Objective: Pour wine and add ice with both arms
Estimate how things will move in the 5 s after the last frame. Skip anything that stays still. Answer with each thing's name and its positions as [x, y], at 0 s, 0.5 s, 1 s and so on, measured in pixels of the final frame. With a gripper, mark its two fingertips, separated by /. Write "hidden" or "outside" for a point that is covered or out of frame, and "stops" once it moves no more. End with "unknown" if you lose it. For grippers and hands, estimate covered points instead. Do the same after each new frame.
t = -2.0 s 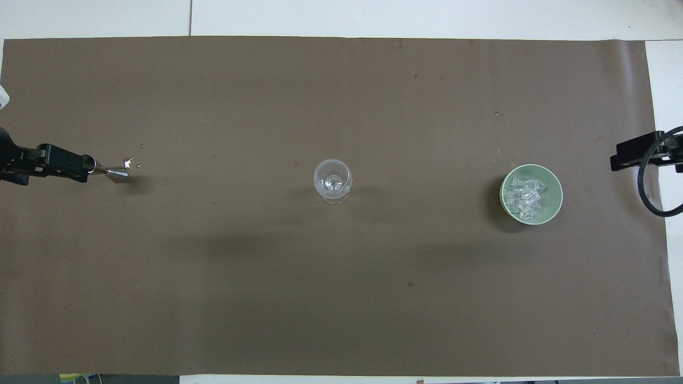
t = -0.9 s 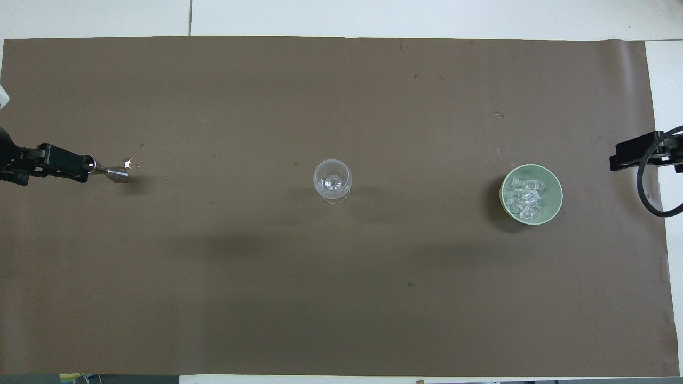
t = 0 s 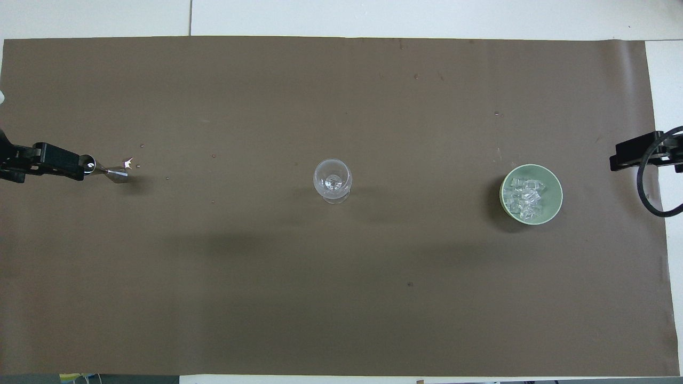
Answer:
robot's left gripper: [78, 173]/[22, 176] [72, 132]/[19, 136] [71, 113]/[27, 127] [63, 122]/[36, 157] [59, 121]/[55, 160] [52, 119]/[52, 158] [43, 124]/[55, 160] [63, 149]/[79, 182] [76, 157]/[101, 185] [87, 160]/[116, 184] [92, 160]/[117, 179]

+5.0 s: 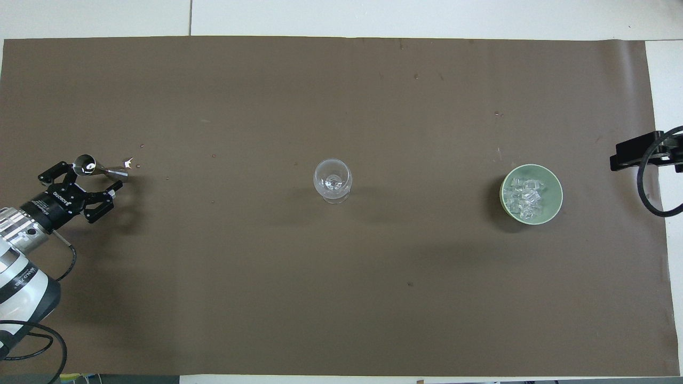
steel jigger: [102, 170] [100, 167] [98, 159] [145, 153] [205, 151] [243, 148] [273, 159] [288, 164] [296, 163] [298, 162] [295, 155]
robot's left gripper: [91, 160]/[118, 180] [99, 163]/[106, 168] [94, 151]/[101, 157] [150, 146]/[157, 153] [214, 146]/[220, 154] [245, 142]/[252, 150] [278, 153]/[281, 163] [284, 155]/[286, 166] [290, 151]/[291, 161] [291, 149]/[290, 160] [293, 146]/[291, 156]

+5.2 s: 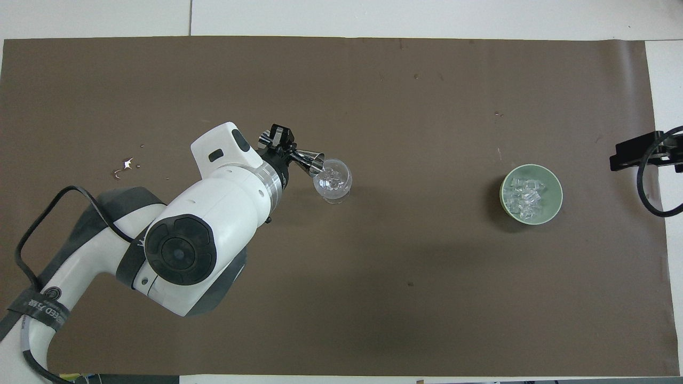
steel jigger: [293, 153] [299, 153] [303, 153] [303, 152] [299, 152] [288, 143] [241, 118] [172, 112] [121, 125] [100, 140] [105, 158]
robot's left gripper: [291, 143]/[289, 153] [297, 145]/[293, 154] [300, 143]/[296, 152] [299, 145]/[294, 154] [294, 142]/[291, 152] [284, 141]/[285, 151] [233, 113]/[237, 123] [160, 111]/[166, 120] [116, 123]/[123, 130] [98, 138]/[106, 144] [108, 156]/[115, 160]

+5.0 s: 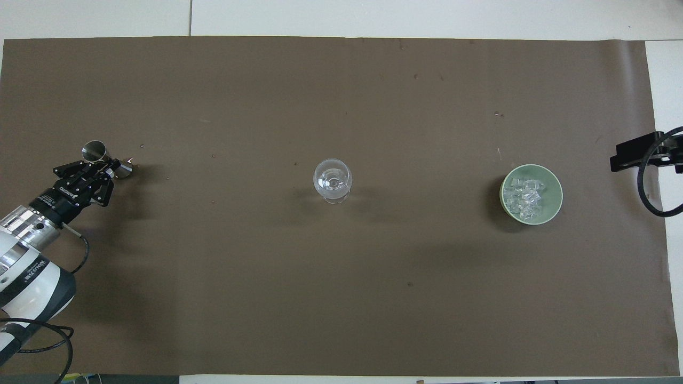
steel jigger: [106, 158] [98, 164] [98, 168] stops
clear ice cube: [528, 196] [528, 196] [528, 196] [528, 196] [528, 196] [528, 196] [528, 196] [528, 196] [529, 195] [532, 183] [486, 164]
robot's left gripper: [108, 156]/[115, 160] [99, 161]/[106, 165] [86, 160]/[113, 174] [75, 158]/[108, 179] [61, 178]/[89, 208] [24, 167]/[38, 208] [25, 121]/[14, 166] [91, 115]/[59, 150] [118, 141]/[72, 159] [87, 159]/[32, 164] [80, 175]/[24, 179]
robot's right gripper: [677, 167]/[617, 164] [652, 162]/[595, 163] [593, 153]/[547, 161] [558, 168]/[522, 178] [546, 176]/[519, 187] [545, 182]/[521, 192] [543, 185]/[523, 193] [537, 188]/[527, 192] [537, 186]/[527, 190] [537, 167]/[527, 171] [495, 147]/[483, 149]

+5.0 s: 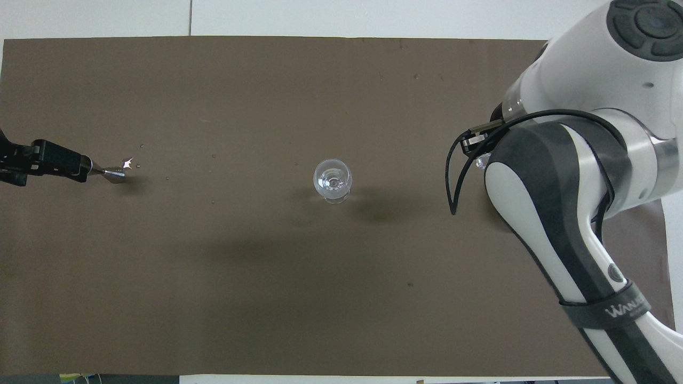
clear ice cube: [481, 162] hidden hidden hidden hidden hidden [333, 180] stops
robot's right gripper: [488, 147]/[476, 150] [404, 144]/[390, 145] [347, 155]/[334, 155] [345, 156]/[332, 156] [344, 155]/[331, 155] [349, 155]/[327, 155] [419, 132]/[377, 130] [561, 127]/[500, 129] [627, 146]/[561, 147] [667, 169]/[601, 167] [663, 166]/[599, 164]

